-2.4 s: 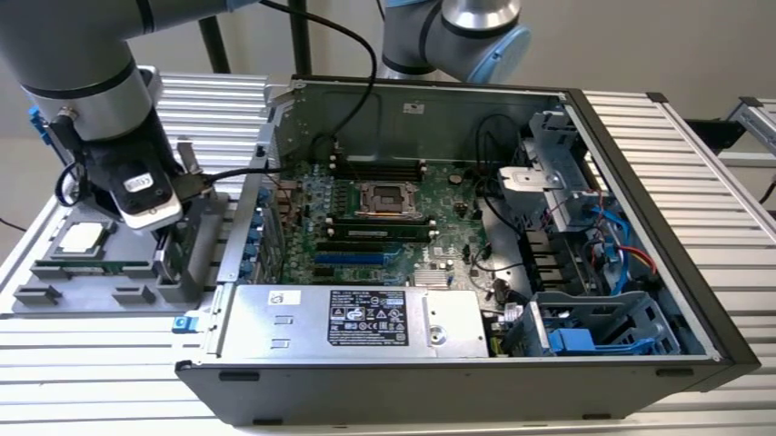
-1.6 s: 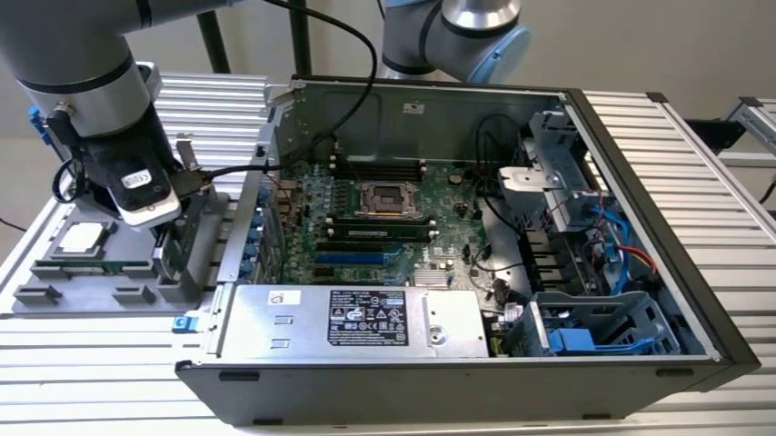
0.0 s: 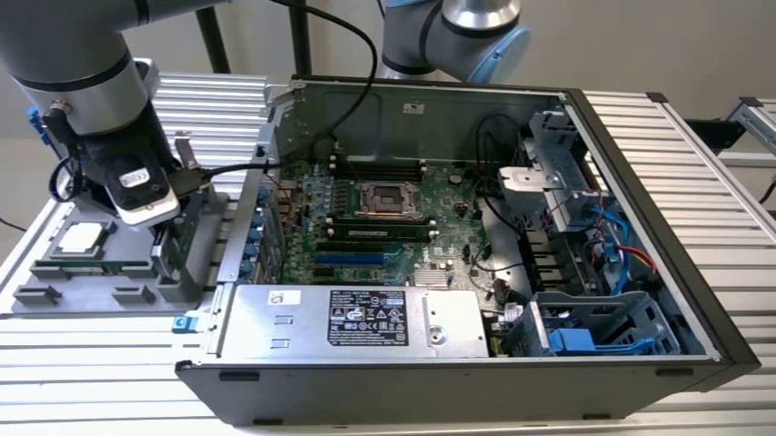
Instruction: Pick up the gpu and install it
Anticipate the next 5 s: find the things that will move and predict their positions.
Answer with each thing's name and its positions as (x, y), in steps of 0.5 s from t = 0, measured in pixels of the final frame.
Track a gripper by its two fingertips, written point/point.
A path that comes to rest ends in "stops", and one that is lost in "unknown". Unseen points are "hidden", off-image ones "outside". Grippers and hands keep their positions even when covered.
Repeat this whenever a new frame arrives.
green graphics card: (179, 224) (178, 219) (176, 215) (175, 211) (172, 204) (171, 199) (170, 196) (170, 194) (170, 193) (169, 190) (169, 187)
gripper: (168, 232)/(168, 232) (165, 228)/(165, 228) (163, 224)/(163, 224) (162, 219)/(162, 219) (159, 213)/(159, 213) (157, 207)/(157, 207) (158, 201)/(158, 201) stops

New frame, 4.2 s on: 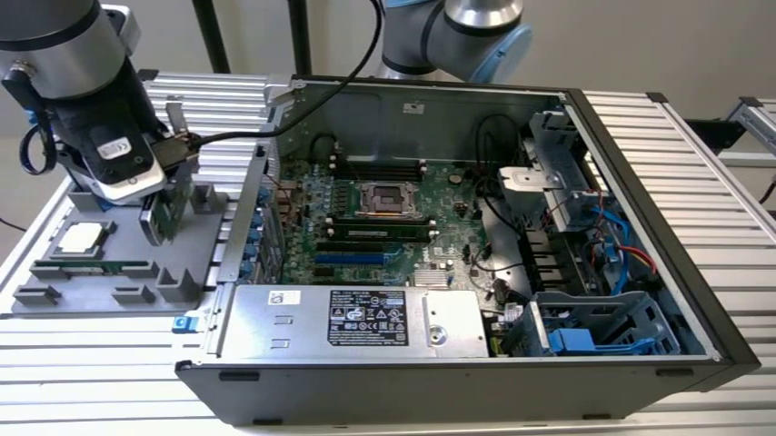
green graphics card: (170, 193) (169, 189) (168, 185) (167, 181) (167, 176) (166, 171) (165, 166) (164, 161) (163, 155) (162, 147) (161, 140)
gripper: (158, 197)/(158, 197) (158, 197)/(158, 197) (159, 193)/(159, 193) (157, 187)/(157, 187) (155, 180)/(155, 180) (153, 175)/(153, 175) (152, 170)/(152, 170) (151, 164)/(151, 164) (155, 162)/(155, 162) (154, 157)/(154, 157) (151, 150)/(151, 150)

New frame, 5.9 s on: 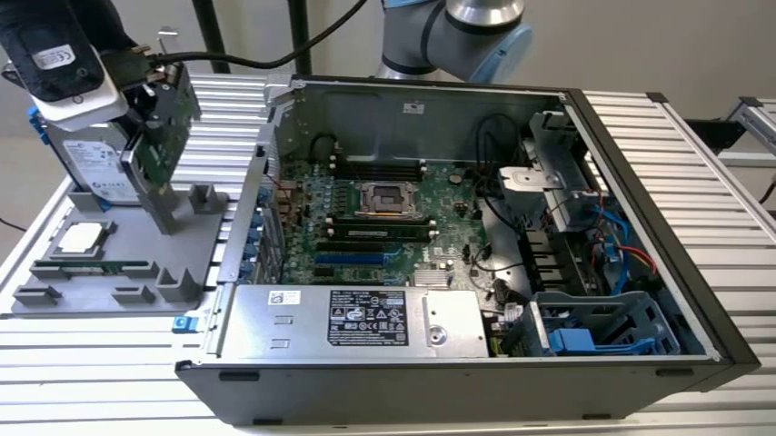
green graphics card: (159, 127) (157, 119) (155, 112) (152, 106) (150, 100) (149, 97) (147, 94) (146, 92) stops
gripper: (145, 137)/(145, 137) (142, 130)/(142, 130) (139, 123)/(139, 123) (136, 117)/(136, 117) (134, 112)/(134, 112) (132, 108)/(132, 108) (130, 104)/(130, 104) (129, 102)/(129, 102) stops

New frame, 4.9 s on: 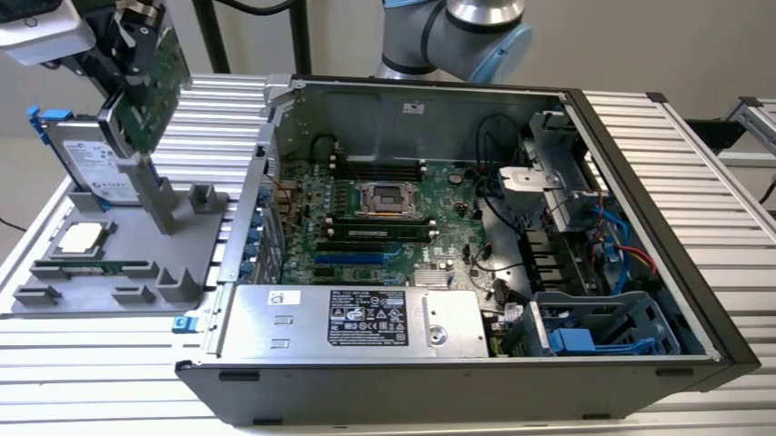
green graphics card: (144, 87) (144, 85) (143, 82) (142, 80) (141, 79) (142, 79) (149, 79) (155, 79) (162, 79) (169, 79) (176, 79)
gripper: (127, 98)/(127, 98) (126, 95)/(126, 95) (125, 92)/(125, 92) (124, 90)/(124, 90) (123, 89)/(123, 89) (122, 87)/(122, 87) (122, 87)/(122, 87) (130, 87)/(130, 87) (143, 88)/(143, 88) (153, 88)/(153, 88) (161, 88)/(161, 88)

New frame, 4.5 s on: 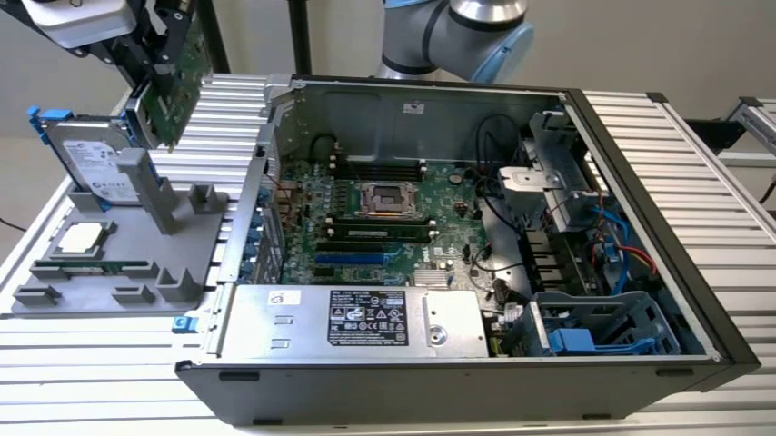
green graphics card: (169, 79) (176, 79) (183, 79) (190, 80) (197, 80) (205, 80) (212, 80) (219, 81) (227, 81) (234, 81) (240, 81)
gripper: (153, 88)/(153, 88) (161, 88)/(161, 88) (170, 89)/(170, 89) (177, 89)/(177, 89) (185, 89)/(185, 89) (193, 89)/(193, 89) (202, 90)/(202, 90) (209, 90)/(209, 90) (217, 90)/(217, 90) (224, 91)/(224, 91) (232, 91)/(232, 91)

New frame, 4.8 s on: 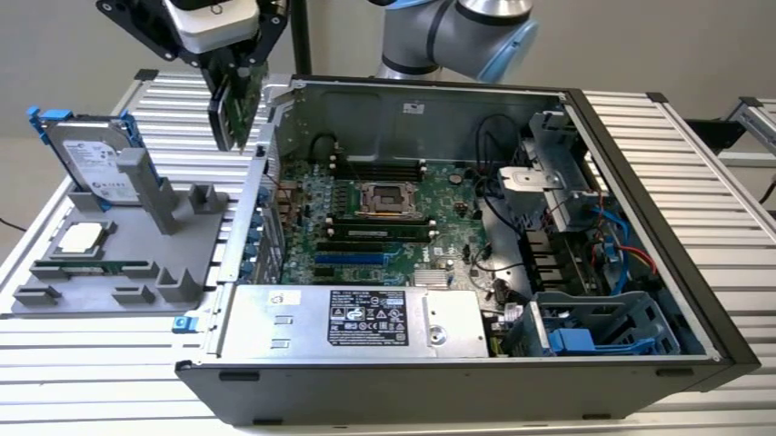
green graphics card: (238, 81) (244, 82) (251, 82) (258, 82) (264, 82) (270, 83) (276, 84) (282, 84) (287, 84) (292, 84) (297, 83)
gripper: (229, 91)/(229, 91) (237, 91)/(237, 91) (244, 91)/(244, 91) (250, 91)/(250, 91) (257, 92)/(257, 92) (264, 92)/(264, 92) (271, 92)/(271, 92) (277, 92)/(277, 92) (283, 92)/(283, 92) (289, 93)/(289, 93) (295, 93)/(295, 93)

